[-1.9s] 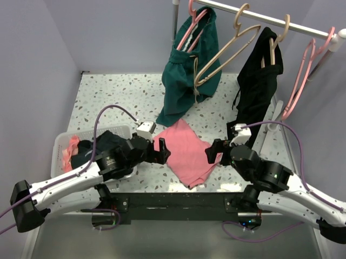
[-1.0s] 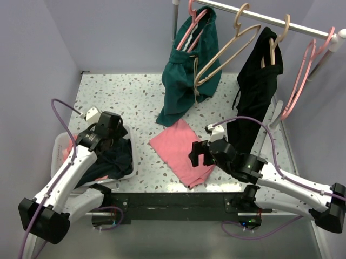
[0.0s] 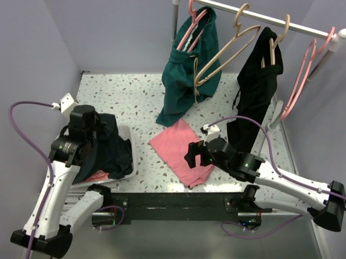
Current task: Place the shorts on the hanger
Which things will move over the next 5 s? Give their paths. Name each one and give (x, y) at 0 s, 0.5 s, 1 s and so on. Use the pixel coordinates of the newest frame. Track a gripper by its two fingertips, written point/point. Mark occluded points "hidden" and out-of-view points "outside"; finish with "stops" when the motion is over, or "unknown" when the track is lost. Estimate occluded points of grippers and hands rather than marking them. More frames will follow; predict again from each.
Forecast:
dark navy shorts: (104, 148) (126, 125) (158, 105) (169, 127) (170, 152) (171, 164) (172, 165) (173, 164) (175, 161) (187, 147) (194, 146)
robot's left gripper: (98, 120)/(99, 120) (112, 72)/(113, 72) (140, 67)/(140, 67) (154, 120)/(154, 120) (160, 132)/(160, 133) (164, 138)/(164, 139) (166, 140)/(165, 141) (170, 137)/(169, 138) (171, 136)/(171, 137) (170, 111)/(168, 115) (159, 122)/(167, 125)
robot's right gripper: (185, 157)/(202, 151) (185, 142)/(203, 135) (194, 131)/(213, 125) (199, 142)/(215, 138) (185, 149)/(196, 141) (191, 143)/(203, 137) (192, 138)/(205, 138) (191, 152)/(201, 152) (191, 154)/(192, 154) (230, 89)/(230, 89) (212, 114)/(212, 114)

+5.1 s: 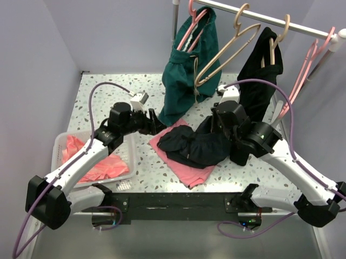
dark navy shorts: (196, 146) (196, 149) (200, 153) stops
robot's left gripper: (156, 124)/(166, 127) (157, 131)/(167, 132) (159, 132)/(169, 132) (159, 131)/(169, 132) (159, 131)/(169, 133) (158, 130)/(168, 133) (158, 130)/(168, 133) (159, 131)/(168, 133) (160, 131)/(169, 134) stops
robot's right gripper: (213, 118)/(213, 118) (219, 150)/(223, 149) (212, 130)/(228, 131) (205, 81)/(227, 85) (201, 54)/(222, 61) (218, 70)/(229, 73) (222, 72)/(230, 73) (230, 66)/(236, 66) (233, 68)/(233, 68) (235, 65)/(236, 65) (236, 69)/(237, 69)

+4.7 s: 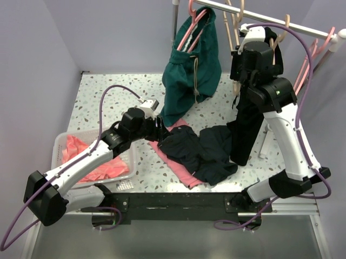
dark navy shorts: (200, 153) (200, 153) (200, 153) (200, 153) (199, 153) (195, 151) (192, 150) (191, 148) stops
beige plastic hanger: (235, 46) (231, 67) (232, 112) (229, 132) (225, 141) (212, 147) (208, 150) (205, 150) (197, 151) (192, 149) (191, 148)
robot's left gripper: (161, 132)/(170, 134) (165, 131)/(175, 133) (175, 129)/(186, 132) (178, 127)/(188, 130) (179, 133)/(179, 133) (169, 131)/(169, 131) (164, 127)/(164, 127) (166, 120)/(166, 120) (172, 126)/(172, 126) (173, 126)/(182, 133) (183, 128)/(194, 137)
robot's right gripper: (237, 64)/(238, 64) (236, 84)/(236, 84) (240, 134)/(240, 134) (238, 152)/(238, 152) (236, 154)/(236, 153) (226, 158)/(227, 158) (222, 161)/(223, 161) (221, 162)/(222, 162) (207, 163)/(208, 163) (203, 161)/(203, 160) (202, 160)/(202, 160)

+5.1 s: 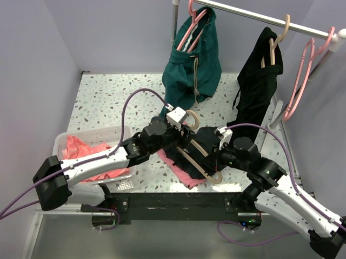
dark navy shorts: (190, 147) (190, 147) (189, 147) (189, 145) (187, 144) (182, 138) (179, 131) (181, 121) (181, 124) (183, 129) (179, 137)
beige plastic hanger: (190, 148) (190, 148) (187, 149) (186, 146) (184, 140) (181, 130) (179, 122) (178, 104) (179, 105) (183, 110) (180, 120)
robot's left gripper: (184, 126)/(194, 134) (191, 128)/(192, 129) (185, 129)/(187, 131) (183, 126)/(185, 128) (180, 119)/(182, 121) (173, 110)/(176, 111) (172, 105)/(175, 106) (176, 86)/(180, 87) (171, 83)/(175, 83) (184, 93)/(187, 94) (179, 103)/(182, 105)
robot's right gripper: (202, 161)/(202, 160) (202, 160)/(203, 160) (213, 149)/(224, 148) (214, 166)/(221, 166) (214, 166)/(214, 166) (219, 155)/(219, 155) (223, 137)/(223, 137) (224, 100)/(224, 100) (221, 92)/(221, 92) (217, 110)/(233, 106) (214, 140)/(226, 126)

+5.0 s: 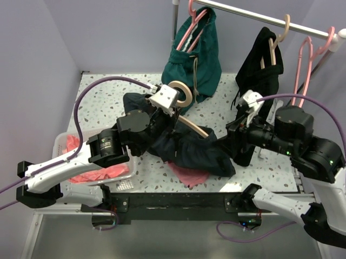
dark navy shorts: (178, 138) (179, 141) (181, 141) (185, 141) (191, 140) (206, 132) (221, 121) (228, 116) (221, 99) (221, 88) (223, 84)
beige plastic hanger: (180, 121) (180, 125) (183, 125) (188, 124) (199, 122) (224, 111) (241, 96) (237, 82) (236, 58) (239, 44) (234, 40)
robot's left gripper: (179, 104)/(182, 105) (179, 107)/(182, 109) (182, 107)/(185, 109) (186, 107)/(192, 110) (175, 95)/(198, 110) (139, 78)/(162, 92) (152, 83)/(175, 97) (159, 89)/(182, 104) (162, 96)/(184, 110) (156, 97)/(178, 111) (156, 100)/(178, 114)
robot's right gripper: (213, 141)/(225, 126) (206, 149)/(215, 134) (205, 153)/(212, 141) (210, 148)/(211, 147) (220, 151)/(221, 149) (240, 153)/(242, 151) (256, 138)/(258, 137) (238, 119)/(240, 119) (224, 89)/(226, 89) (230, 73)/(232, 74) (224, 69)/(227, 70)

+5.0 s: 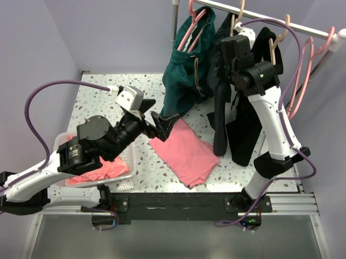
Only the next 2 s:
robot's left gripper: (156, 100)/(178, 114) (156, 106)/(178, 119) (156, 107)/(178, 118) (161, 122)/(181, 131) (154, 134)/(173, 142)
robot's right gripper: (224, 70)/(227, 70) (222, 71)/(224, 71) (212, 72)/(231, 76) (221, 103)/(243, 105) (217, 146)/(234, 145)

